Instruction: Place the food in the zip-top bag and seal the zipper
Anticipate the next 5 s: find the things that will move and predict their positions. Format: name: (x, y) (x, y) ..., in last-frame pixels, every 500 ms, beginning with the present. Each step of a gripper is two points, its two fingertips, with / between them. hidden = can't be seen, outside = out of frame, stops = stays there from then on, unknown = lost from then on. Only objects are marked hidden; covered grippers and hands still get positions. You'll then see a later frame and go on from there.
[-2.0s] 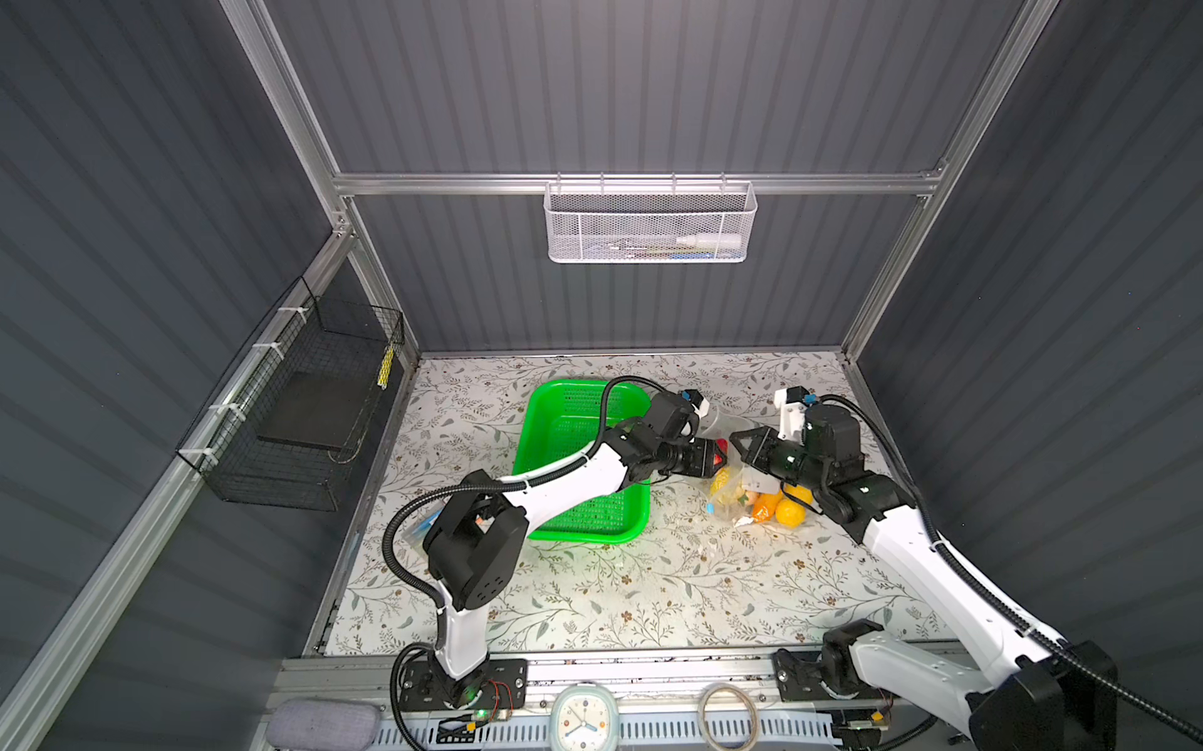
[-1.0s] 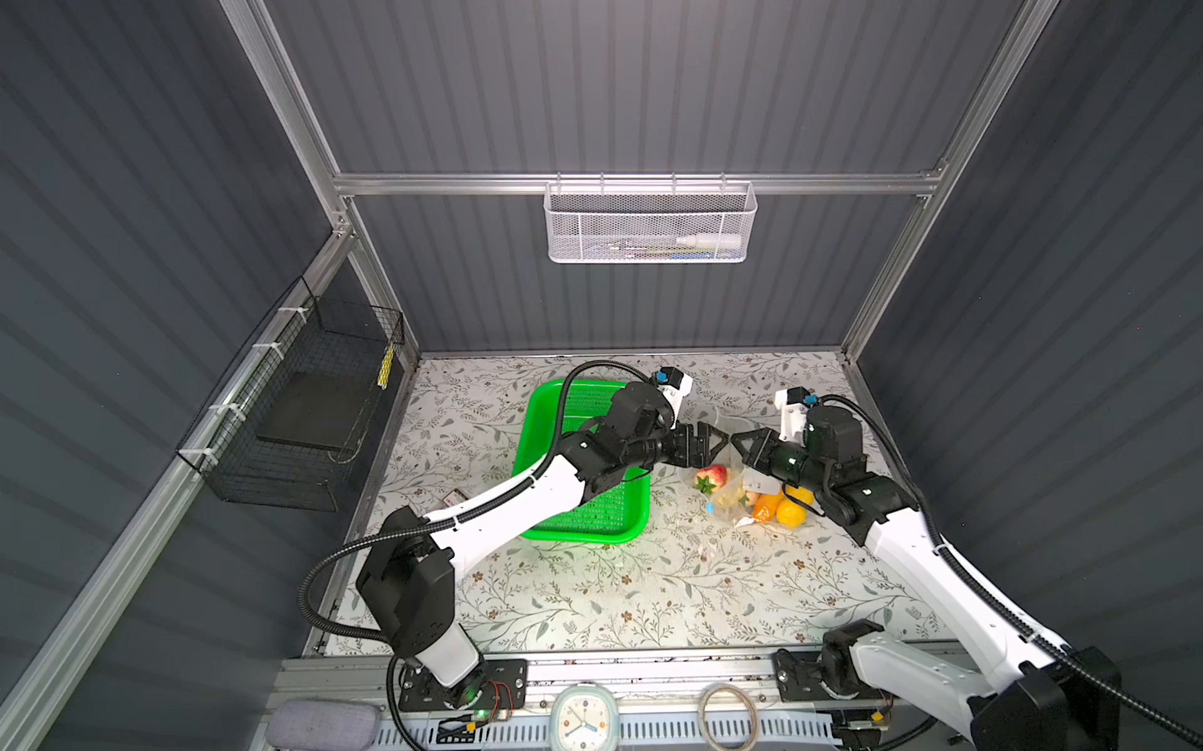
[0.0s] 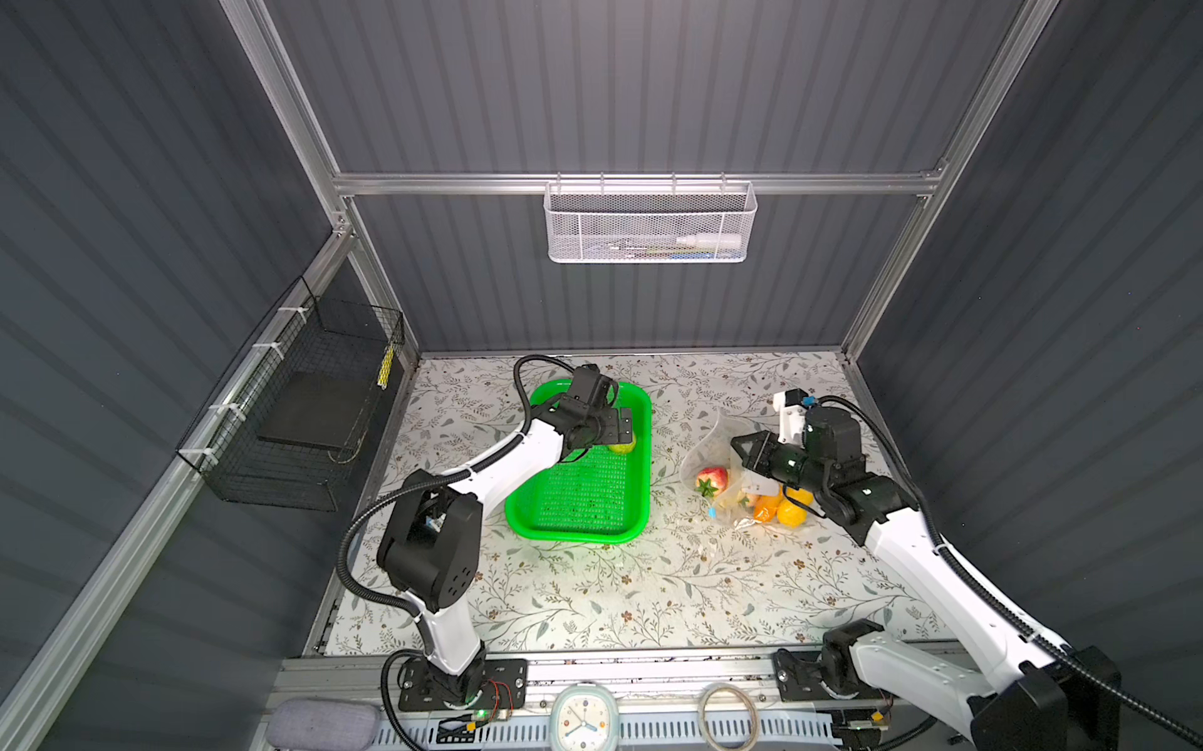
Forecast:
yellow-green fruit: (622, 441) hidden hidden hidden hidden hidden (662, 417) (704, 443) (718, 453) (719, 459) (711, 463)
robot's left gripper: (585, 427)/(629, 426) (595, 433)/(636, 432) (593, 442)/(631, 441) (591, 437)/(627, 435) (597, 437)/(622, 436) (602, 416)/(627, 415) (663, 424)/(685, 430) (700, 438)/(720, 447) (715, 459)/(736, 468) (707, 457)/(737, 468) (686, 434)/(725, 448)

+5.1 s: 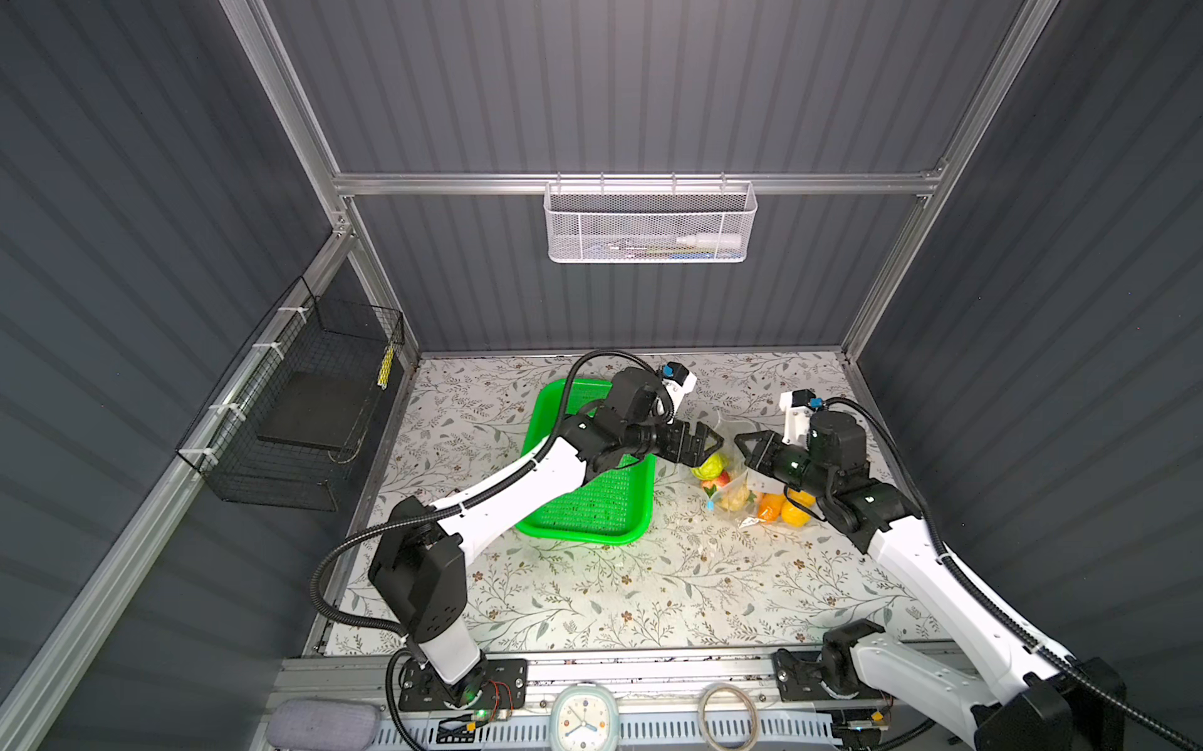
clear zip-top bag: (750, 477) (746, 477) (744, 479) (739, 469) (733, 459) (722, 446) (722, 458) stops
red strawberry: (716, 481) (714, 484) (714, 488) (714, 477) (711, 467) (695, 467) (695, 501) (695, 504) (695, 505) (690, 500) (686, 494)
yellow-green fruit: (709, 464) (703, 473) (703, 475) (711, 459) (719, 450) (724, 468) (742, 496) stops
robot's left gripper: (681, 429)/(719, 441) (663, 458)/(688, 463) (668, 471)/(681, 473) (687, 463)/(687, 463) (688, 408)/(688, 408) (699, 374)/(699, 374) (715, 401)/(715, 401) (720, 399)/(721, 399) (722, 399)/(723, 400) (708, 399)/(732, 405) (652, 380)/(684, 396)
robot's right gripper: (737, 436)/(737, 436) (738, 435)/(738, 435) (738, 435)/(738, 435) (738, 435)/(738, 435) (744, 420)/(744, 420) (740, 418)/(740, 418) (736, 424)/(759, 419) (722, 444)/(741, 423) (708, 448)/(717, 438) (708, 442)/(708, 442) (705, 424)/(705, 424)

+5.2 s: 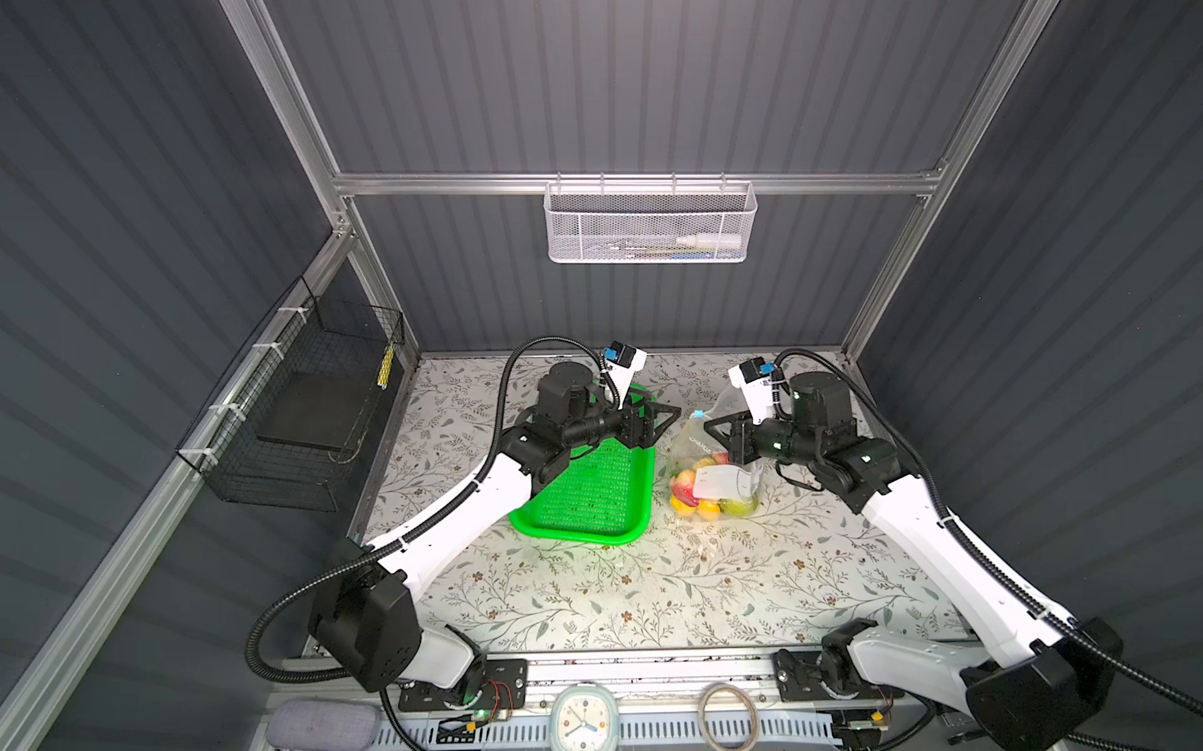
robot's left gripper: (651, 396)/(678, 411) (678, 413)/(690, 424) (692, 402)/(699, 411) (698, 410)/(700, 412) (698, 410)/(699, 411) (695, 407)/(699, 411) (697, 409)/(697, 409) (700, 412)/(700, 413) stops

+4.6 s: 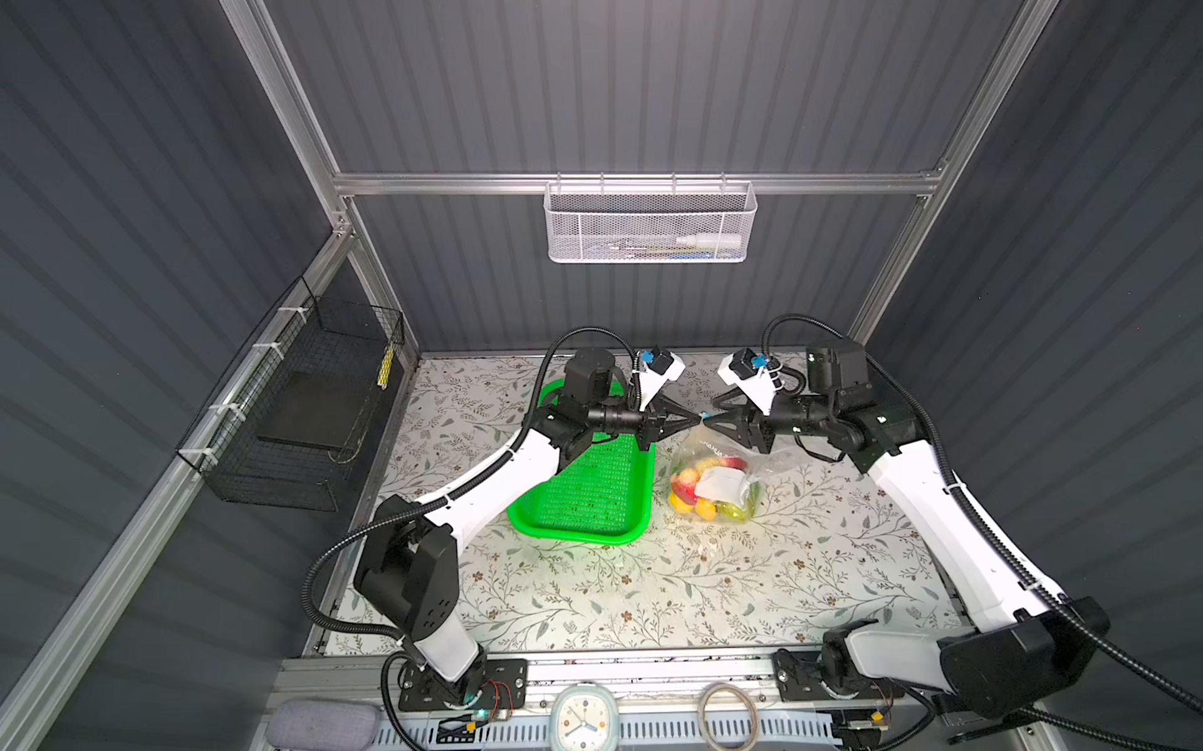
red strawberry: (686, 492) (686, 492) (688, 493) (688, 491) (688, 488) (684, 484) (683, 486) (681, 488) (680, 490) (671, 475) (668, 467)
yellow-green fruit: (735, 507) (735, 507) (735, 507) (735, 507) (734, 507) (729, 507) (729, 507) (728, 507) (726, 507) (715, 502) (709, 500)
robot's left gripper: (700, 420)/(700, 421) (699, 419)/(699, 419) (697, 415)/(697, 416) (694, 409)/(703, 426) (707, 396)/(715, 417) (713, 406)/(716, 414) (713, 409)/(713, 410) (710, 416)/(710, 416) (701, 408)/(701, 408) (677, 388)/(677, 388) (660, 376)/(660, 376)
robot's right gripper: (704, 420)/(712, 402) (703, 416)/(704, 412) (710, 419)/(711, 417) (715, 414)/(716, 412) (713, 407)/(715, 404) (713, 404)/(715, 402) (715, 403)/(716, 401) (718, 411)/(719, 409) (724, 419)/(726, 416) (737, 433)/(739, 430) (745, 443)/(747, 442)

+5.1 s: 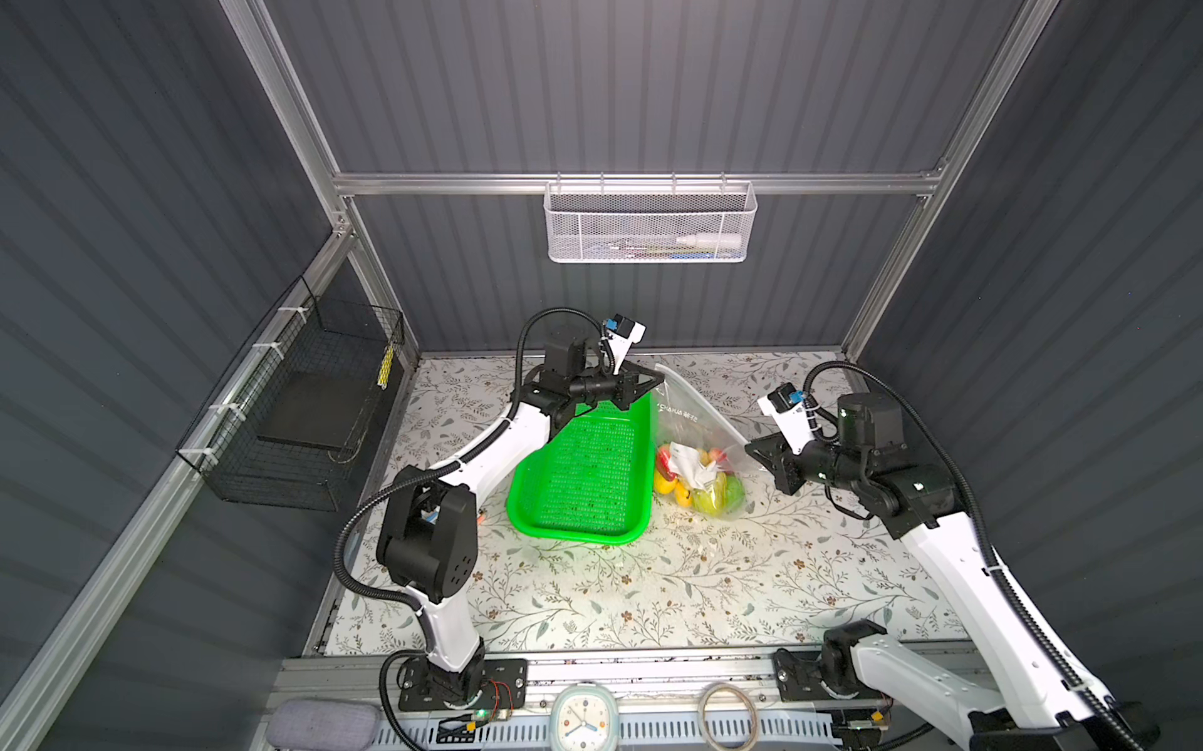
clear zip-top bag: (701, 452) (701, 452) (701, 452) (701, 452) (705, 456) (709, 462) (710, 462) (710, 462) (713, 454) (713, 423) (708, 419)
red strawberry: (667, 466) (667, 465) (667, 464) (667, 464) (669, 466) (669, 467) (669, 467) (669, 467) (673, 461) (678, 434) (680, 420)
yellow-green fruit: (709, 499) (709, 498) (709, 498) (709, 498) (709, 501) (710, 505) (710, 505) (710, 505) (709, 501) (706, 481) (693, 469)
robot's left gripper: (659, 375)/(660, 376) (658, 374)/(659, 375) (659, 376)/(660, 376) (661, 376)/(661, 376) (666, 381)/(666, 382) (688, 394)/(689, 395) (690, 398)/(690, 398) (689, 396)/(689, 396) (642, 374)/(676, 387) (549, 398)/(593, 392) (525, 400)/(573, 392)
robot's right gripper: (747, 446)/(749, 445) (760, 466)/(763, 464) (765, 467)/(767, 465) (764, 467)/(766, 466) (770, 472)/(772, 470) (750, 455)/(782, 435) (729, 440)/(747, 427) (737, 442)/(738, 441) (738, 422)/(738, 422) (737, 383)/(737, 383) (724, 392)/(724, 392)

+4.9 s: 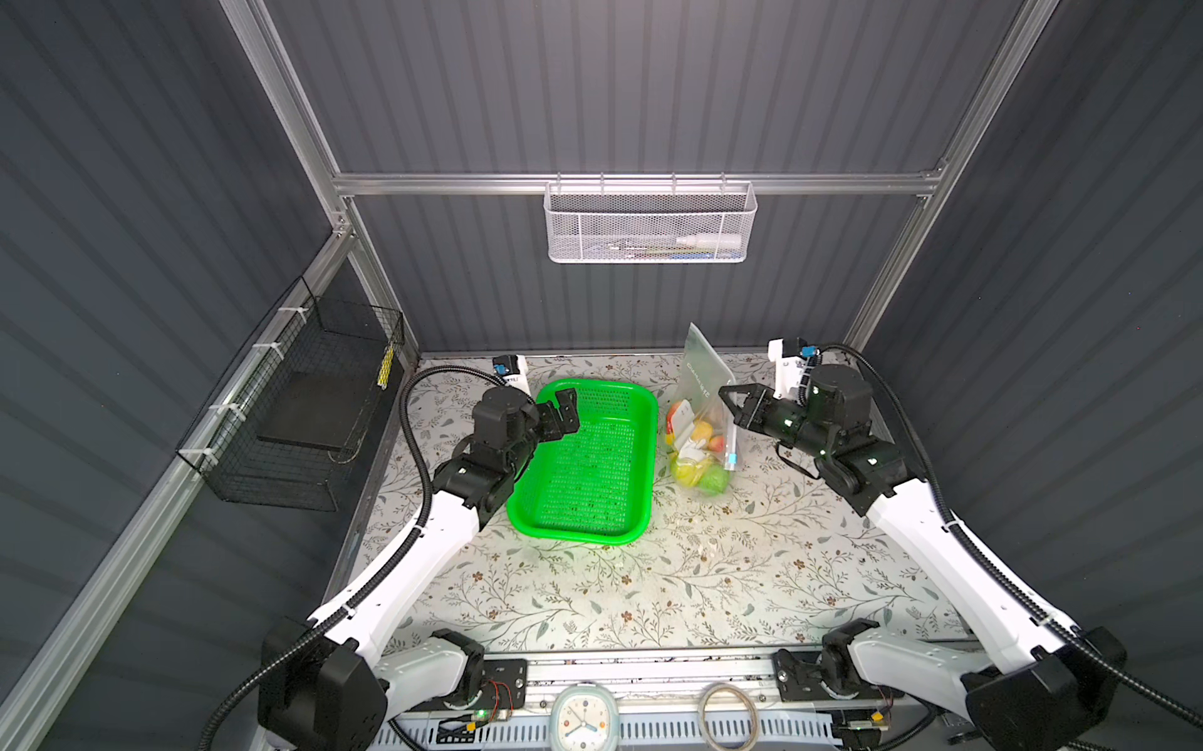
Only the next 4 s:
clear zip-top bag: (701, 417) (735, 426) (749, 437) (763, 447) stops
red strawberry: (675, 419) (701, 426) (715, 425) (729, 424) stops
yellow-green fruit: (690, 469) (705, 469) (717, 462) (729, 454) stops
robot's left gripper: (525, 400)/(573, 392) (525, 402)/(573, 394) (521, 402)/(567, 392) (473, 426)/(518, 409) (431, 443)/(477, 420) (423, 453)/(470, 431) (425, 470)/(471, 451) (452, 476)/(497, 466) (457, 461)/(502, 454)
robot's right gripper: (723, 388)/(723, 388) (777, 408)/(777, 408) (823, 454)/(824, 454) (825, 442)/(853, 457) (785, 413)/(822, 422) (779, 443)/(820, 448) (783, 446)/(825, 450) stops

